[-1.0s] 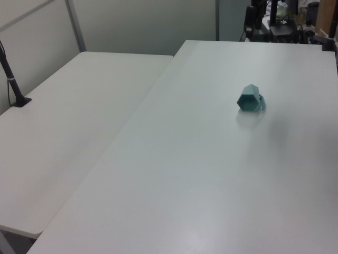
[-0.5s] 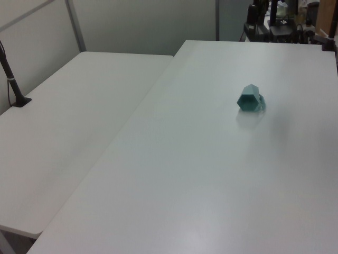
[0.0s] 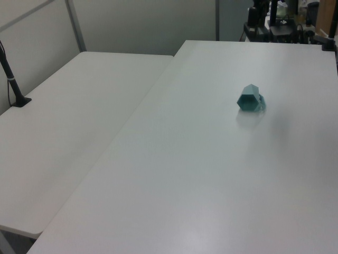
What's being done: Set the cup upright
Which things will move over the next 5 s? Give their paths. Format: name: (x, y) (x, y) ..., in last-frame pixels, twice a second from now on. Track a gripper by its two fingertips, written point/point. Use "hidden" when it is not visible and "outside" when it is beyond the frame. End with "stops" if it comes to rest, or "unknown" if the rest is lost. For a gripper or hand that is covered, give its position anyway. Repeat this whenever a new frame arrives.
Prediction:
gripper: (265, 25)/(257, 35) (262, 29)/(254, 46) (254, 51)/(248, 74) (254, 72)/(253, 96) (252, 84)/(251, 108) (251, 85)/(249, 109) (254, 81)/(250, 104) (256, 83)/(252, 105) (255, 89)/(254, 98) (252, 90)/(252, 93) (252, 89)/(252, 92)

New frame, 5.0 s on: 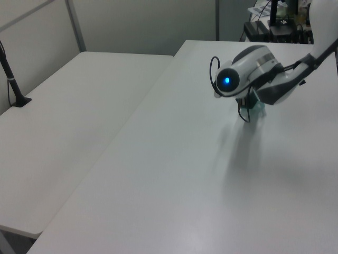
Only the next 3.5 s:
teal hexagonal mug: (248, 98) (241, 94) (240, 86) (238, 98) (236, 106) stops
gripper: (252, 88)/(252, 91) (249, 81)/(248, 83) (246, 76)/(245, 77) (245, 91)/(244, 92) (244, 96)/(243, 98) (248, 91)/(239, 99) (251, 76)/(240, 85) (255, 45)/(246, 52)

